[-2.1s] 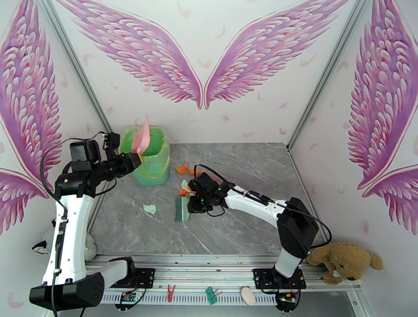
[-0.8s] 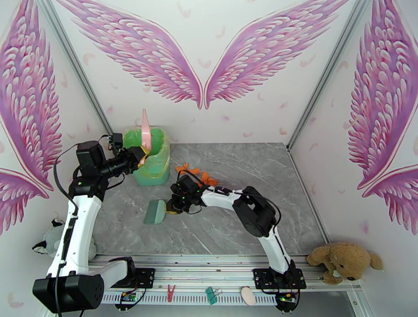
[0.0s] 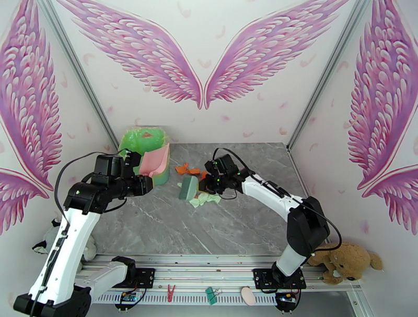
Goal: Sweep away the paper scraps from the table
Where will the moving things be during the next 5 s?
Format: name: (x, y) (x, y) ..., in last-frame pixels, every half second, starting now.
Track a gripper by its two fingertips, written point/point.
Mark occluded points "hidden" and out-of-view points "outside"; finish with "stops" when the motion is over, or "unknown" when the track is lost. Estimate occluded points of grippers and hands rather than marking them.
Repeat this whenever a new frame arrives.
pink dustpan: (153, 164) (159, 186) (163, 190) (165, 192) (168, 194) (170, 196) (174, 200) (184, 209) (195, 219) (205, 226) (208, 225)
green hand brush: (191, 187) (182, 157) (186, 172) (189, 187) (192, 202) (195, 217) (206, 204) (223, 177) (236, 167) (241, 173) (234, 179)
orange paper scrap: (182, 170) (182, 170) hidden hidden hidden (212, 181) stops
orange paper scrap: (194, 172) (194, 172) hidden hidden hidden hidden hidden (221, 176) stops
orange paper scrap: (208, 180) (208, 180) (208, 181) (212, 183) (215, 185) (218, 187) hidden (229, 185) stops
orange paper scrap: (192, 190) (192, 190) (192, 190) (196, 194) (200, 197) (204, 201) hidden (217, 192) stops
light green paper scrap: (195, 202) (194, 202) (194, 202) hidden hidden hidden (209, 201) stops
light green paper scrap: (183, 185) (183, 185) (183, 185) (188, 190) (192, 194) (197, 199) (204, 192) (206, 190) stops
light green paper scrap: (203, 198) (203, 198) (203, 198) hidden hidden hidden (218, 207) stops
light green paper scrap: (214, 196) (214, 196) (214, 196) (219, 198) (224, 201) (229, 204) (228, 201) stops
left gripper: (146, 178)/(150, 180) (145, 195)/(149, 198) (150, 198)/(153, 200) (152, 199)/(155, 202) (155, 201)/(158, 204) (157, 202)/(160, 205) (161, 205)/(163, 209) (171, 214)/(173, 217) (182, 222)/(185, 225) (191, 228)/(194, 231) (193, 227)/(196, 230)
right gripper: (199, 184)/(199, 189) (188, 156)/(187, 160) (193, 170)/(191, 175) (196, 184)/(195, 188) (199, 197)/(199, 202) (202, 210)/(203, 215) (210, 198)/(212, 203) (227, 175)/(228, 180) (236, 166)/(238, 169) (236, 172)/(240, 170) (227, 179)/(231, 177)

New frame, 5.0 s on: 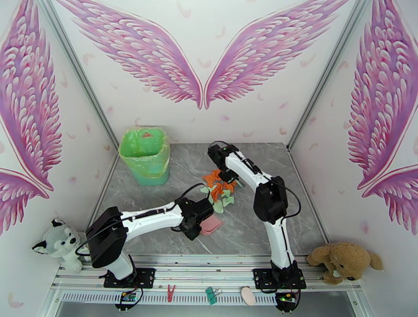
pink dustpan: (208, 225) (208, 221) (208, 219) (204, 216) (196, 216) (187, 214) (180, 204) (177, 199) (178, 199) (181, 199) (184, 199)
green hand brush: (234, 179) (225, 191) (221, 201) (227, 190) (229, 180) (225, 173) (205, 174) (188, 183) (200, 188) (208, 188) (204, 181)
orange paper scrap: (210, 179) (201, 178) stops
orange paper scrap: (219, 175) (209, 183) hidden (217, 180) (218, 180) (218, 180) (218, 180) (218, 180) hidden hidden hidden
orange paper scrap: (229, 187) (218, 194) (210, 191) (208, 190) (207, 190) (207, 190) (206, 191) (205, 192) (210, 190) (216, 188) (216, 187)
orange paper scrap: (217, 192) (204, 192) (204, 200) (198, 201) (192, 200) (187, 198) (178, 193) (174, 189) (175, 189) (180, 189) (185, 190)
light green paper scrap: (209, 200) hidden (207, 217) (204, 215) (198, 214) (190, 212) (181, 202) (177, 198) (179, 198) (183, 199) (186, 200)
light green paper scrap: (206, 190) (196, 194) hidden hidden hidden (184, 204) hidden hidden hidden hidden hidden
light green paper scrap: (218, 207) (217, 209) (215, 214) (212, 211) (204, 209) (195, 206) (187, 195) (185, 190) (186, 190) (190, 191) (194, 195)
light green paper scrap: (227, 198) (227, 200) (223, 207) hidden hidden hidden hidden (185, 209) (198, 205) (208, 199) (209, 198)
left gripper: (193, 227)/(196, 230) (193, 222)/(196, 226) (193, 221)/(196, 224) (190, 220)/(192, 224) (182, 223)/(185, 226) (174, 224)/(178, 226) (167, 216)/(171, 218) (164, 212)/(167, 215) (165, 212)/(169, 214) (168, 211)/(171, 213) (170, 208)/(173, 211)
right gripper: (227, 179)/(231, 177) (219, 191)/(223, 189) (219, 199)/(223, 197) (227, 189)/(231, 187) (228, 179)/(232, 177) (224, 171)/(228, 170) (209, 170)/(211, 174) (192, 181)/(193, 186) (205, 184)/(206, 188) (214, 182)/(215, 187) (211, 176)/(211, 181)

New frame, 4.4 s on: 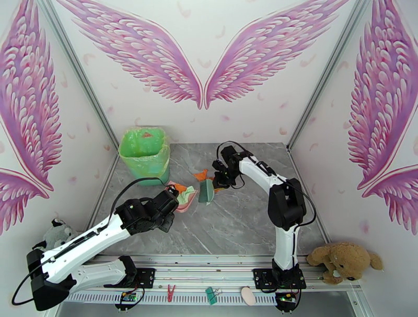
pink dustpan: (181, 199) (183, 199) (186, 199) (185, 202) (185, 203) (191, 208) (195, 213) (196, 213) (202, 210) (207, 208) (210, 206)
green hand brush: (209, 190) (205, 183) (201, 176) (202, 173) (221, 176) (247, 155) (240, 169) (234, 178) (228, 187) (224, 194) (219, 197)
orange paper scrap: (201, 175) (202, 176) (204, 176) (210, 177) hidden (220, 179) (220, 179) (215, 179) (210, 181) stops
orange paper scrap: hidden hidden hidden (222, 178) (229, 180) (233, 177) (232, 177) (226, 183) hidden hidden hidden
orange paper scrap: (216, 188) (216, 187) (216, 187) (216, 187) (221, 190) (223, 193) (223, 193) (223, 194) (223, 199) (222, 203) (218, 208)
orange paper scrap: (179, 189) (184, 190) (189, 192) (189, 195) (189, 196) (196, 202) (200, 206) (202, 206) (207, 204) (208, 200) (204, 198)
light green paper scrap: (182, 198) (185, 200) (188, 201) (187, 204) (187, 205) (193, 210) (196, 214) (198, 215) (204, 213) (207, 211) (207, 210)
light green paper scrap: hidden hidden hidden (176, 202) (176, 204) (182, 206) (186, 210) (188, 210) (193, 207) hidden (204, 189)
light green paper scrap: (189, 190) (193, 194) (197, 197) (197, 202) (197, 204) (202, 210) (206, 214) (207, 215) (212, 211) (212, 209) (208, 208)
left gripper: (167, 211)/(171, 214) (169, 209)/(173, 211) (171, 206)/(174, 209) (170, 205)/(172, 208) (170, 205)/(172, 209) (175, 207)/(177, 211) (178, 210)/(180, 214) (180, 210)/(181, 214) (186, 208)/(187, 212) (192, 206)/(193, 210) (194, 206)/(196, 210)
right gripper: (215, 183)/(216, 189) (212, 177)/(211, 182) (208, 171)/(207, 176) (210, 169)/(209, 173) (227, 172)/(227, 177) (246, 153)/(247, 158) (236, 169)/(240, 167) (228, 179)/(232, 176) (221, 189)/(226, 186) (219, 194)/(223, 192) (216, 195)/(220, 192)

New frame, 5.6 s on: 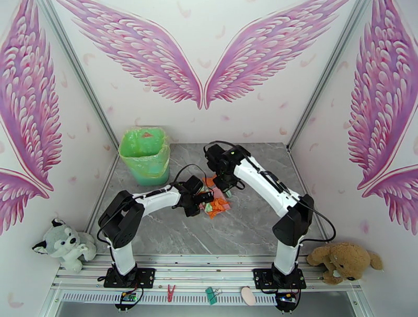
pink dustpan: (213, 200) (211, 196) (188, 170) (165, 144) (127, 136) (133, 132) (137, 128) (136, 127) (125, 125) (150, 127) (184, 187)
green hand brush: (225, 189) (245, 178) (246, 186) (246, 193) (242, 198) (238, 202) (238, 202) (238, 202) (238, 202) (237, 199) (239, 180)
orange paper scrap: (218, 206) (217, 201) (195, 173) (173, 145) (136, 136) (146, 138) hidden hidden hidden hidden hidden
orange paper scrap: (204, 193) (202, 189) hidden hidden hidden hidden (141, 125) hidden hidden hidden hidden
light green paper scrap: (208, 207) (206, 203) (185, 177) (163, 151) (129, 140) (142, 141) hidden hidden hidden hidden hidden
light green paper scrap: (205, 189) (203, 185) hidden hidden hidden hidden (133, 125) hidden hidden hidden hidden
light green paper scrap: (208, 205) (206, 201) (185, 175) (163, 149) (129, 138) hidden hidden hidden hidden hidden hidden
left gripper: (197, 203)/(199, 207) (195, 199)/(197, 203) (172, 175)/(175, 179) (150, 151)/(153, 155) (119, 143)/(121, 146) (127, 143)/(130, 146) (128, 137)/(130, 141) (125, 136)/(127, 140) (113, 137)/(116, 142) (133, 146)/(137, 149) (167, 194)/(170, 198)
right gripper: (223, 187)/(227, 185) (244, 181)/(248, 178) (245, 186)/(248, 187) (246, 192)/(248, 196) (242, 196)/(244, 201) (240, 200)/(242, 204) (241, 200)/(243, 205) (241, 201)/(243, 205) (241, 201)/(243, 205) (241, 198)/(243, 202) (238, 180)/(241, 184)

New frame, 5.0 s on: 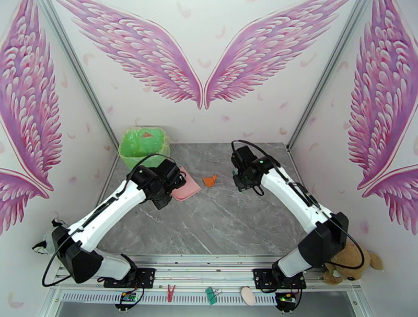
pink dustpan: (184, 187) (190, 200) (196, 205) (197, 202) (197, 201) (197, 194) (199, 181) (167, 149) (139, 138) (138, 137) (143, 135)
green hand brush: (239, 180) (233, 175) (230, 168) (219, 169) (213, 175) (222, 179) (249, 185) (245, 189) (241, 191) stops
orange paper scrap: (210, 181) (210, 181) (210, 181) (209, 181) (206, 187) (203, 187) (204, 173) (171, 144) (141, 140) (142, 142) hidden
left gripper: (167, 194)/(170, 198) (174, 203)/(177, 206) (180, 206)/(183, 209) (182, 204)/(185, 207) (182, 203)/(185, 206) (182, 197)/(185, 200) (184, 185)/(186, 189) (153, 156)/(156, 159) (128, 148)/(131, 151) (131, 147)/(133, 151) (134, 144)/(136, 148)
right gripper: (238, 180)/(241, 184) (230, 175)/(234, 173) (226, 169)/(231, 167) (216, 170)/(221, 168) (213, 173)/(217, 174) (226, 176)/(228, 180) (250, 185)/(251, 190) (248, 189)/(249, 193) (245, 190)/(246, 195) stops

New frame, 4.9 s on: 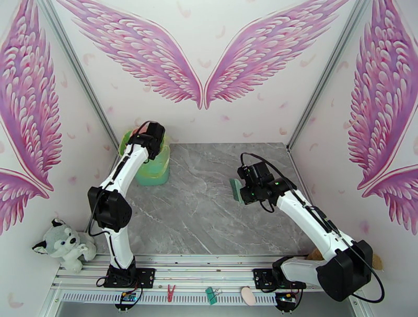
pink dustpan: (144, 135) (140, 134) (164, 151) (189, 168) (199, 184) (202, 190) stops
green hand brush: (239, 191) (238, 192) (241, 187) (244, 182) (247, 182) (249, 183) (249, 182) (250, 180) (244, 181) (243, 183) (243, 187)
left gripper: (135, 144)/(137, 148) (130, 142)/(132, 146) (151, 161)/(154, 165) (172, 181)/(175, 184) (183, 193)/(186, 196) (188, 197)/(190, 200) (189, 196)/(192, 200) (187, 193)/(198, 206) (178, 183)/(193, 197) (149, 186)/(170, 193) (135, 190)/(158, 193)
right gripper: (244, 191)/(245, 196) (243, 191)/(244, 196) (245, 188)/(246, 192) (247, 184)/(248, 189) (249, 185)/(250, 190) (251, 185)/(251, 189) (253, 183)/(252, 188) (253, 182)/(252, 186) (249, 182)/(248, 187) (248, 185)/(246, 190) (251, 186)/(249, 192)

